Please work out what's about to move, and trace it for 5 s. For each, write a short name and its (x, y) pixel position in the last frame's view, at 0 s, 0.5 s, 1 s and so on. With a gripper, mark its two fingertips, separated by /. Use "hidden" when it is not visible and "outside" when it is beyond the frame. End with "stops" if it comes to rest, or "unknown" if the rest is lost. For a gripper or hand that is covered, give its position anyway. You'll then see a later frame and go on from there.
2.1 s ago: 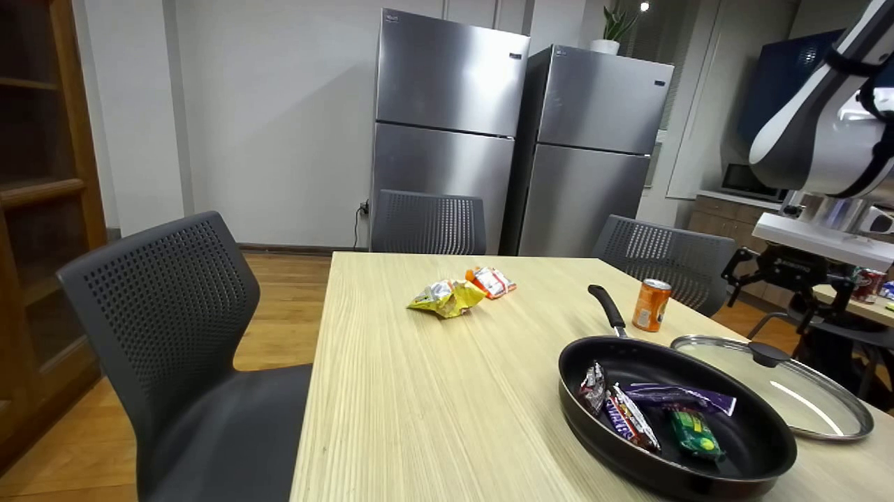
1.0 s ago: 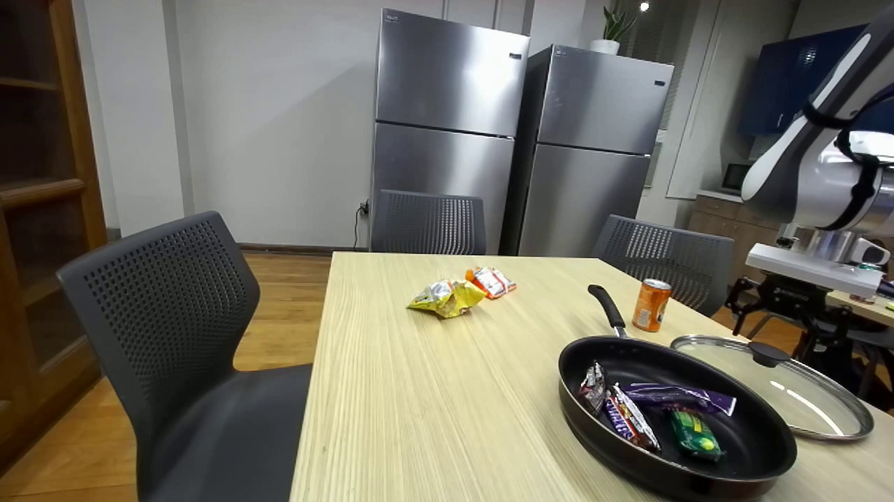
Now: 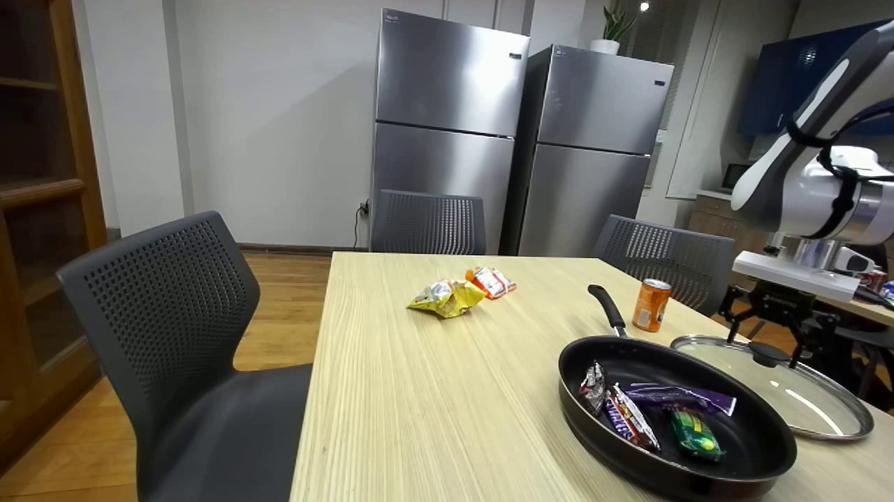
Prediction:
glass lid with black knob: (771, 386) (767, 384) (772, 383) (778, 377) (783, 365) (790, 352) (790, 342) (771, 339) (745, 342) (718, 351) (691, 359)
gripper: (791, 366)/(732, 344) (783, 367)/(742, 351) (786, 367)/(744, 351) (793, 364)/(751, 348) (804, 344)/(762, 328) (817, 330)/(772, 315) (811, 322)/(764, 307) (788, 317)/(740, 303) (764, 317)/(715, 303) (739, 326)/(690, 310) (707, 331)/(659, 316)

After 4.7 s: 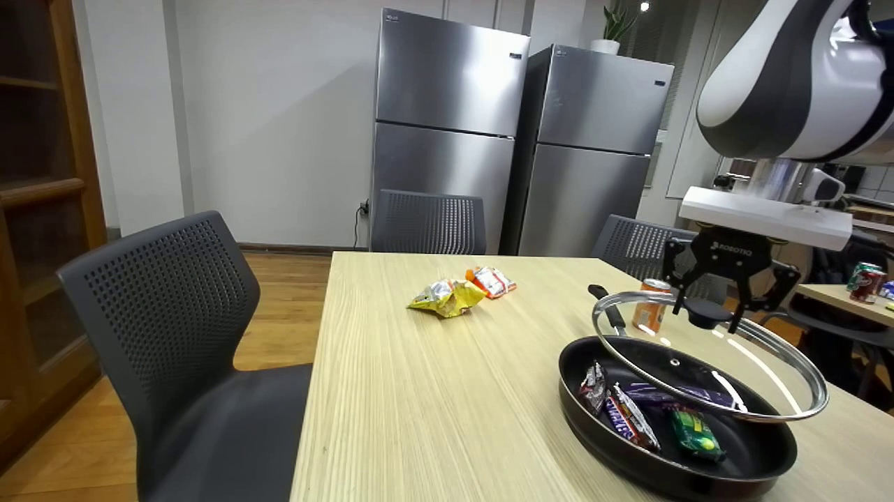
glass lid with black knob: (710, 354) (683, 362) (676, 381) (673, 386) (669, 389) (670, 391) (676, 397) (682, 402) stops
gripper: (727, 328)/(678, 313) (700, 335)/(652, 320) (694, 351)/(645, 337) (690, 357)/(641, 342) (686, 361)/(638, 347) (684, 360)/(637, 346) (685, 360)/(637, 347) (693, 366)/(644, 353) (699, 373)/(649, 360) stops

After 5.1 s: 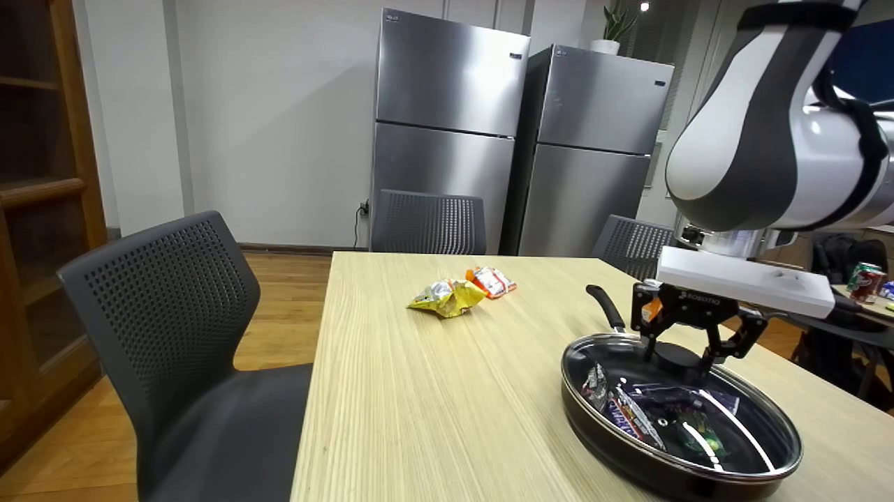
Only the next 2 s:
gripper: (697, 372)/(649, 360) (706, 371)/(646, 356) (713, 363)/(641, 345) (716, 335)/(645, 316) (733, 308)/(662, 287)

